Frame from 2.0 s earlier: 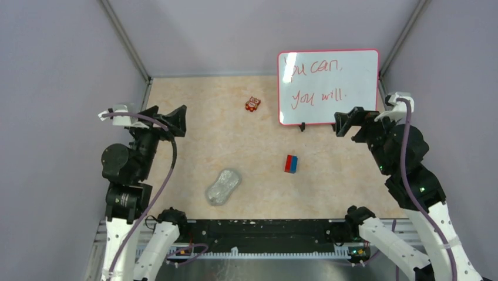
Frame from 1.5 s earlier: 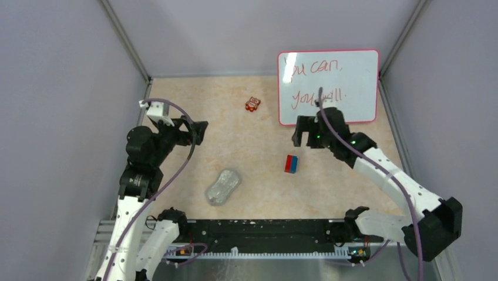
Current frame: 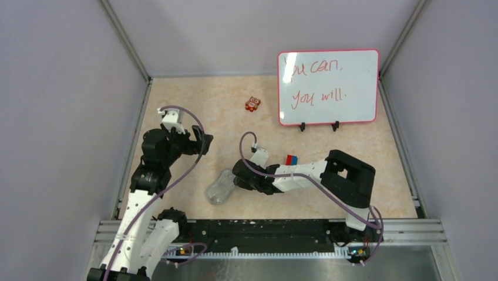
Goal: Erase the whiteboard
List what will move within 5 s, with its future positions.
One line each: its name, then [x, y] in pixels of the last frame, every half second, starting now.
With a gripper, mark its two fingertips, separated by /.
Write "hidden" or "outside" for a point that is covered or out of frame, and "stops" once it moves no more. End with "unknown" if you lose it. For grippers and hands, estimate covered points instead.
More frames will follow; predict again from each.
grey sponge: [223, 186] [254, 175] [261, 175] [262, 175] [263, 174] [266, 170] [282, 148] [326, 94] [346, 90] [355, 93] [353, 94]
robot's left gripper: [191, 133]/[212, 135] [191, 133]/[212, 136] [191, 133]/[212, 136] [192, 133]/[213, 136] [192, 133]/[213, 136] [192, 134]/[213, 137] [217, 133]/[233, 135] [263, 117]/[276, 121] [274, 107]/[286, 112] [281, 107]/[288, 110] [285, 111]/[287, 112]
robot's right gripper: [236, 180]/[239, 181] [263, 163]/[263, 163] [257, 155]/[275, 150] [243, 164]/[261, 165] [252, 168]/[267, 168] [260, 166]/[260, 166] [277, 131]/[277, 131] [333, 76]/[333, 76] [349, 77]/[349, 77] [356, 86]/[356, 86] [355, 86]/[355, 86]

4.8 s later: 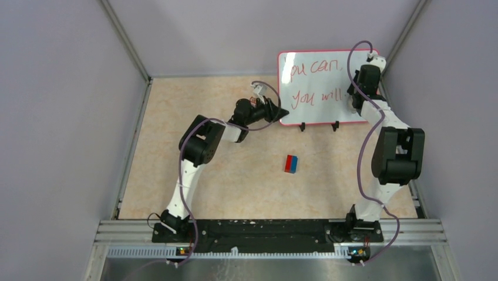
grey sponge: [354, 94] [352, 94] [338, 93] [342, 94] [345, 95] [345, 96] [344, 97] [326, 93] [342, 97] [326, 94] [332, 94]
robot's right gripper: [355, 86]/[355, 86] [355, 86]/[355, 86] [335, 85]/[335, 85] [340, 85]/[340, 85] [346, 89]/[346, 89] [324, 84]/[324, 84] [351, 93]/[351, 93] [323, 86]/[323, 86] [340, 92]/[340, 92] [324, 88]/[324, 88] [327, 90]/[327, 90]

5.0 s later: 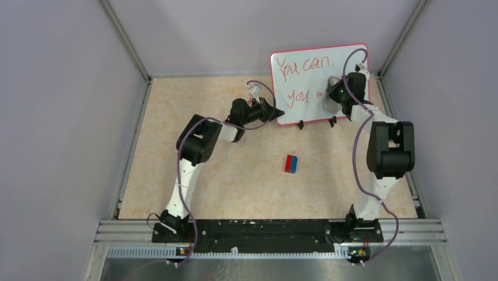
grey sponge: [333, 94] [338, 97] [338, 98] [320, 97] [322, 99] [319, 100] [319, 101] [298, 95] [312, 96] [309, 97] [306, 100]
robot's right gripper: [329, 91]/[329, 91] [323, 90]/[323, 90] [326, 93]/[326, 93] [322, 92]/[322, 92] [322, 95]/[322, 95] [309, 93]/[309, 93] [325, 97]/[325, 97] [296, 89]/[296, 89] [298, 93]/[298, 93] [300, 90]/[300, 90] [286, 97]/[286, 97]

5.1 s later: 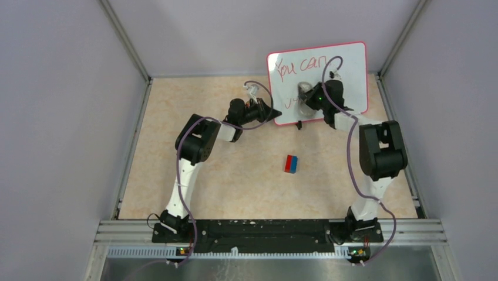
grey sponge: [306, 100] [305, 101] [297, 102] [296, 102] [284, 106] [300, 106] [297, 107] [281, 109] [284, 111] [287, 110] [309, 108]
robot's right gripper: [301, 97]/[301, 97] [291, 93]/[291, 93] [292, 100]/[292, 100] [303, 98]/[303, 98] [287, 102]/[287, 102] [298, 99]/[298, 99] [293, 103]/[293, 103] [277, 104]/[277, 104] [289, 108]/[289, 108] [281, 107]/[281, 107] [300, 102]/[300, 102]

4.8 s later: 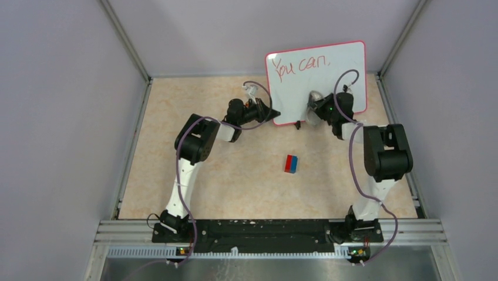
grey sponge: [314, 108] [298, 108] [305, 105] [312, 102] [317, 86] [333, 62] [344, 69] [318, 61] [322, 63] [334, 68] [306, 65]
robot's left gripper: [277, 112]/[278, 112] [277, 112]/[278, 112] [272, 110]/[278, 111] [273, 81]/[282, 83] [275, 92]/[279, 92] stops
robot's right gripper: [309, 105]/[309, 105] [285, 102]/[285, 102] [305, 98]/[305, 98] [310, 96]/[310, 96] [315, 79]/[315, 79] [335, 52]/[335, 52] [341, 63]/[341, 63] [311, 53]/[311, 53] [312, 59]/[312, 59] [330, 63]/[330, 63] [294, 60]/[294, 60]

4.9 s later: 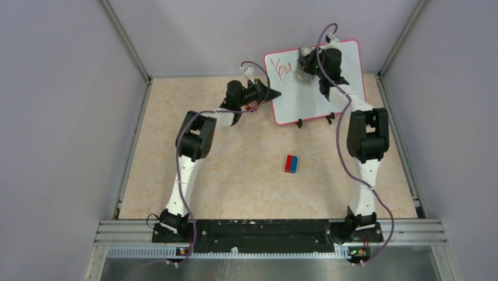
grey sponge: [304, 64] [317, 69] [308, 69] [294, 69] [285, 68] [277, 67] [304, 70] [276, 68] [275, 66] [289, 63] [282, 60]
robot's right gripper: [298, 61]/[298, 61] [310, 67]/[310, 67] [309, 66]/[309, 66] [289, 67]/[289, 67] [301, 68]/[301, 68] [271, 64]/[271, 64] [305, 69]/[305, 69] [268, 63]/[268, 63] [265, 66]/[265, 66] [297, 60]/[297, 60] [271, 57]/[271, 57]

